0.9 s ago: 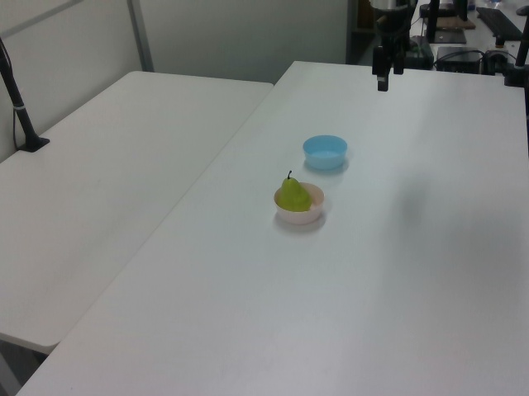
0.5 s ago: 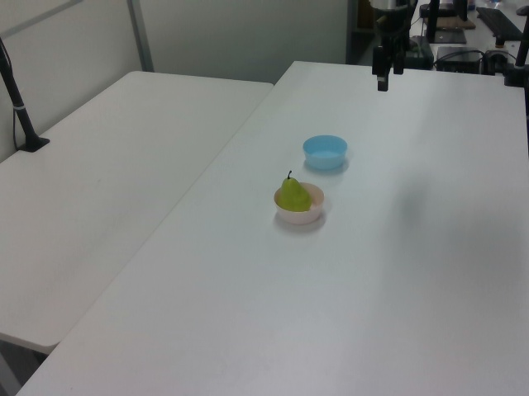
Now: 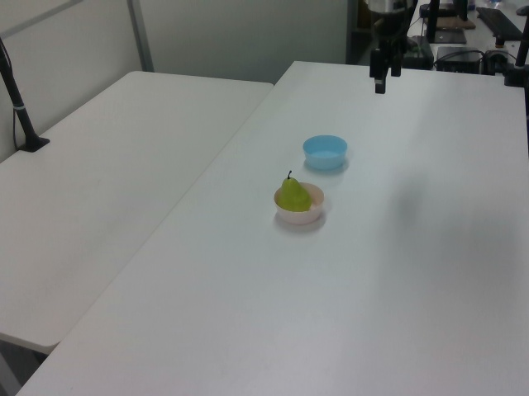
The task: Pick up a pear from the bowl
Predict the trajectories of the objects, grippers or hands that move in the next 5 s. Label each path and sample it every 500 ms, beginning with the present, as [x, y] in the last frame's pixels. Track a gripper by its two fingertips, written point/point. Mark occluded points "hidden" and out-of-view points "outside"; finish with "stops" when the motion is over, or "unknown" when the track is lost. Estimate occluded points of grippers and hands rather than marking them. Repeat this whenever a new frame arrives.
green pear: [293, 197] [293, 197] [293, 197] [293, 198] [294, 199] [287, 176] [346, 141] [384, 144] [388, 167] stops
gripper: [395, 77]/[380, 93] [343, 119]/[331, 136] [307, 165]/[295, 185] [297, 188]/[287, 210] [296, 195]/[288, 212] [289, 173]/[281, 189] [345, 129]/[340, 141] [390, 143]/[391, 156] [387, 165]/[390, 180] [377, 141]/[375, 161] [384, 93]/[374, 113]

